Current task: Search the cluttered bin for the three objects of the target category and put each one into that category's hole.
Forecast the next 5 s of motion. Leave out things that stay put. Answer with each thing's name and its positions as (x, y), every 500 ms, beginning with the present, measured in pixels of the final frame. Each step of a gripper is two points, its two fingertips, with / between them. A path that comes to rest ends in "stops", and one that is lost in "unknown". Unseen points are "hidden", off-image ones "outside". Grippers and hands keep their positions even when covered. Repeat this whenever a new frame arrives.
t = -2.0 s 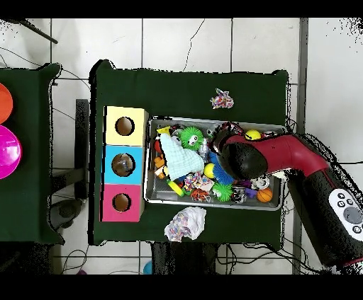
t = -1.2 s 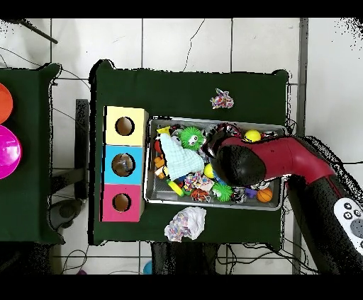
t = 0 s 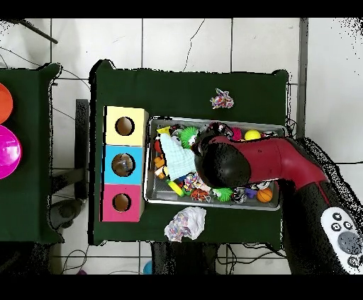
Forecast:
gripper: (208, 131)/(208, 131) (205, 136)/(205, 136) (201, 142)/(201, 142) (192, 151)/(192, 151) (185, 153)/(185, 153) (179, 155)/(179, 155) (173, 158)/(173, 158) (166, 160)/(166, 160) (168, 161)/(168, 161) (152, 165)/(152, 165) (143, 164)/(143, 164)

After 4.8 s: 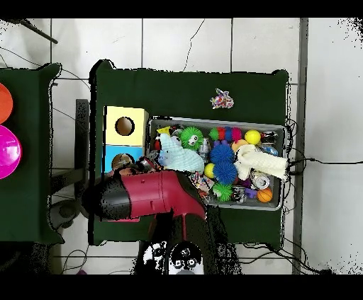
gripper: (146, 165)/(146, 165) (142, 161)/(142, 161) (142, 156)/(142, 156) (158, 152)/(158, 152) (173, 153)/(184, 147) (181, 152)/(193, 146) (187, 152)/(199, 147) (194, 155)/(206, 151) (197, 148)/(210, 149) (202, 146)/(215, 147) (202, 141)/(215, 140)

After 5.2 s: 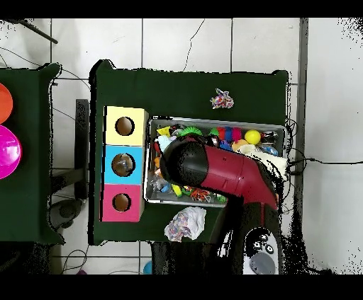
gripper: (196, 138)/(209, 137) (185, 134)/(198, 132) (190, 125)/(203, 122) (192, 126)/(205, 122) (181, 129)/(193, 124) (177, 133)/(188, 127) (176, 133)/(187, 127) (175, 136)/(185, 129) (179, 134)/(189, 127) (183, 136)/(194, 130) (174, 147)/(185, 140)

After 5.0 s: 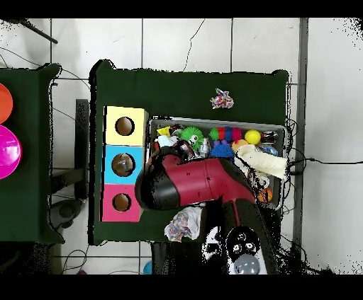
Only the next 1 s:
gripper: (172, 148)/(182, 142) (162, 155)/(172, 148) (161, 156)/(170, 150)

